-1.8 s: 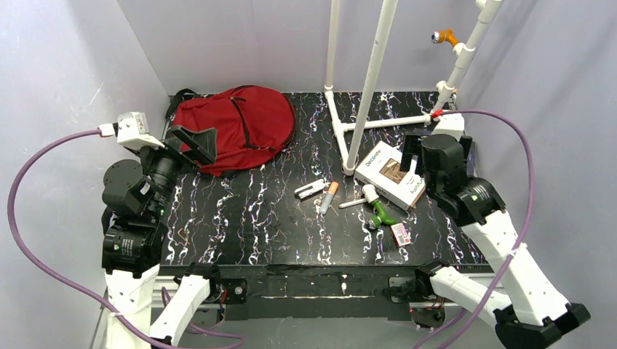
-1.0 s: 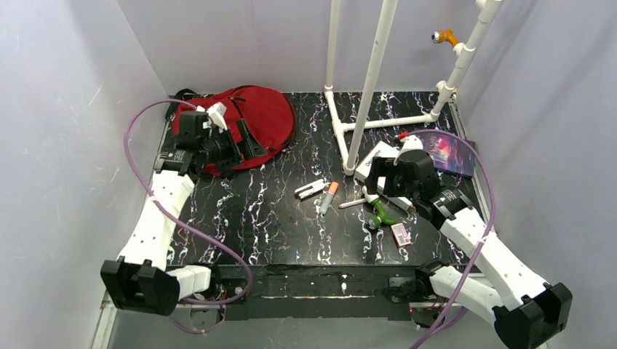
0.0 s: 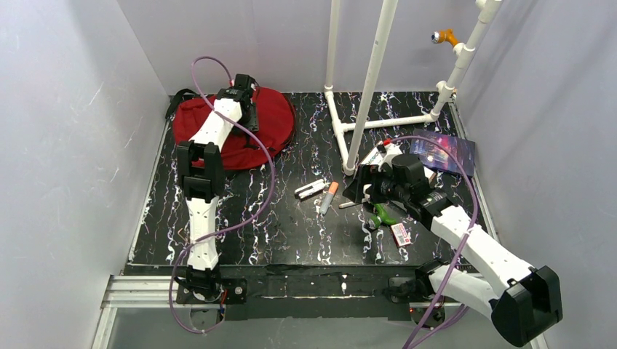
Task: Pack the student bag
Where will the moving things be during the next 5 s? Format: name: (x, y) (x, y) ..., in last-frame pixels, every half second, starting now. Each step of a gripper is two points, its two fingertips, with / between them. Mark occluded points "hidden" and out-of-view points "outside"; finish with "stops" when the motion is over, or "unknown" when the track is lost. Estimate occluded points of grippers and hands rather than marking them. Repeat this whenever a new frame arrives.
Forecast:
red backpack: (234, 129) (238, 161) (242, 186) (243, 187) (242, 187) (242, 187) (242, 187) (242, 187) (241, 187) (238, 186) (235, 184)
left gripper: (255, 123)/(254, 132) (245, 158)/(241, 164) (237, 186)/(231, 190) (236, 189)/(230, 193) (236, 190)/(230, 194) (236, 190)/(230, 194) (236, 190)/(230, 194) (236, 190)/(230, 194) (237, 189)/(232, 193) (245, 191)/(235, 197) (256, 199)/(238, 209)
right gripper: (345, 194)/(361, 202) (310, 199)/(323, 215) (276, 206)/(287, 227) (263, 212)/(273, 232) (260, 216)/(269, 235) (263, 221)/(271, 239) (263, 214)/(269, 231) (258, 206)/(265, 221) (259, 209)/(266, 219) (258, 209)/(265, 214) (259, 206)/(264, 209)

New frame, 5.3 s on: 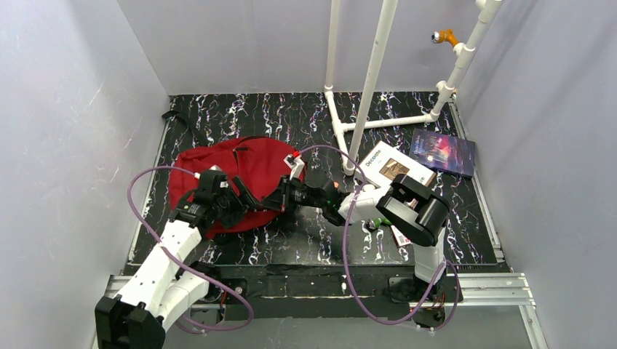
red backpack: (235, 183) (236, 182) (236, 180) (238, 184) (238, 185) (237, 188) (236, 194) (235, 199) (238, 201) (242, 203) (243, 203)
left gripper: (259, 206)/(240, 220) (249, 206)/(236, 216) (239, 206)/(232, 213) (240, 203)/(225, 217) (280, 190)/(272, 201) (274, 196)/(269, 201) (277, 195)/(271, 202) (279, 195)/(274, 204) (270, 189)/(265, 197) (260, 182)/(255, 189) (254, 175)/(251, 183)
right gripper: (261, 203)/(265, 207) (275, 194)/(278, 198) (289, 184)/(292, 188) (290, 187)/(293, 191) (284, 187)/(287, 191) (284, 186)/(287, 190) (282, 181)/(285, 185) (280, 177)/(283, 181) (278, 166)/(282, 170) (276, 154)/(282, 159) (311, 164)/(319, 179)

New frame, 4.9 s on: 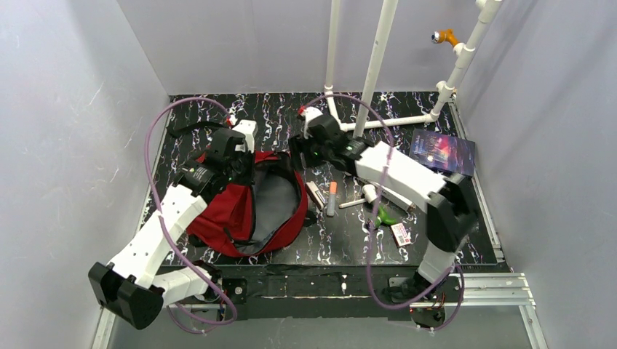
white book: (393, 174) (393, 174) (393, 174) (393, 174) (392, 173) (391, 173) (391, 172) (392, 172) (368, 169) (332, 165) (265, 154)
left gripper: (254, 174)/(251, 182) (256, 177)/(252, 184) (257, 177)/(253, 184) (271, 180)/(264, 185) (332, 189)/(317, 190) (389, 198)/(364, 194) (395, 180)/(381, 186) (400, 180)/(389, 188) (367, 173)/(362, 183) (318, 163)/(321, 175) (254, 165)/(264, 170)
right gripper: (291, 154)/(301, 168) (364, 189)/(368, 208) (410, 185)/(421, 200) (410, 194)/(421, 208) (412, 190)/(421, 201) (413, 186)/(422, 196) (411, 184)/(421, 195) (413, 169)/(430, 186) (414, 150)/(434, 164) (412, 135)/(433, 145) (348, 152)/(372, 163)

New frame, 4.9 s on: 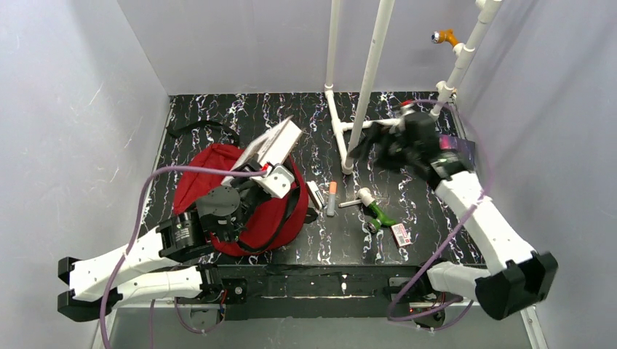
white book: (264, 154) (267, 155) (270, 156) (273, 158) (275, 162) (300, 170) (333, 173) (345, 175) (332, 185) (318, 192) (297, 189)
left gripper: (254, 165)/(263, 170) (259, 163)/(268, 170) (265, 161)/(272, 170) (270, 160)/(276, 170) (265, 168)/(273, 176) (274, 183)/(273, 210) (301, 200)/(293, 226) (309, 205)/(302, 218) (283, 202)/(278, 209) (271, 196)/(268, 202) (271, 189)/(267, 197)
right gripper: (351, 152)/(375, 164) (328, 147)/(349, 161) (305, 142)/(323, 157) (284, 139)/(300, 155) (290, 151)/(303, 163) (308, 163)/(317, 173) (336, 169)/(344, 180) (347, 172)/(355, 183) (335, 179)/(343, 188) (324, 183)/(333, 191) (306, 178)/(316, 187)

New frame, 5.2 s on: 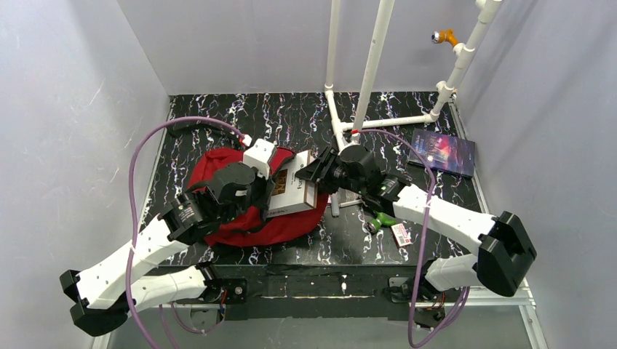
red backpack: (255, 198) (254, 201) (252, 202) (247, 203) (241, 204) stops
white book: (284, 185) (272, 187) (258, 195) (250, 197) (243, 201) (243, 201) (243, 201) (243, 201) hidden hidden hidden
left gripper: (271, 187)/(267, 195) (274, 187)/(270, 195) (273, 190)/(269, 198) (269, 197)/(265, 204) (262, 204)/(258, 212) (260, 202)/(256, 210) (264, 201)/(260, 209) (269, 203)/(265, 211) (275, 206)/(270, 214) (279, 201)/(275, 218) (284, 195)/(279, 222)
right gripper: (296, 174)/(306, 183) (286, 176)/(295, 186) (274, 182)/(283, 193) (270, 185)/(279, 197) (266, 188)/(276, 201) (272, 184)/(282, 203) (320, 184)/(324, 206) (392, 171)/(391, 193) (417, 150)/(428, 159) (417, 139)/(428, 150) (418, 129)/(429, 140)

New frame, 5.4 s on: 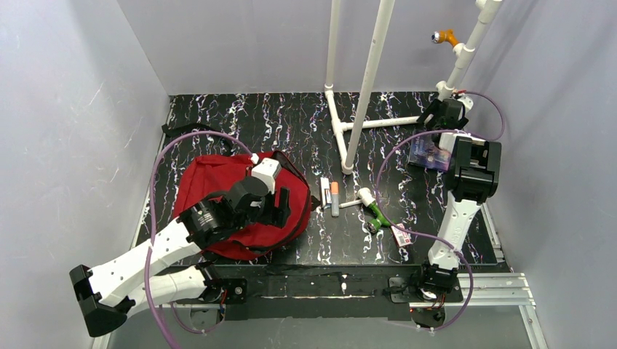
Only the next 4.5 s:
dark purple book: (443, 154) (441, 185) (441, 187) (439, 185) (425, 169) (406, 163) (390, 158) stops
left gripper: (287, 191)/(282, 226) (294, 189)/(290, 225) (300, 190)/(297, 226) (298, 190)/(294, 227) (304, 191)/(299, 227) (311, 190)/(305, 225) (321, 191)/(313, 226) (346, 203)/(329, 236) (350, 219)/(329, 246) (371, 213)/(350, 238)
right gripper: (418, 121)/(429, 132) (407, 147)/(419, 161) (436, 163)/(447, 176) (446, 182)/(454, 192) (392, 173)/(399, 188) (396, 172)/(408, 186) (401, 172)/(415, 184) (404, 174)/(412, 186) (403, 177)/(411, 189) (418, 157)/(429, 173)

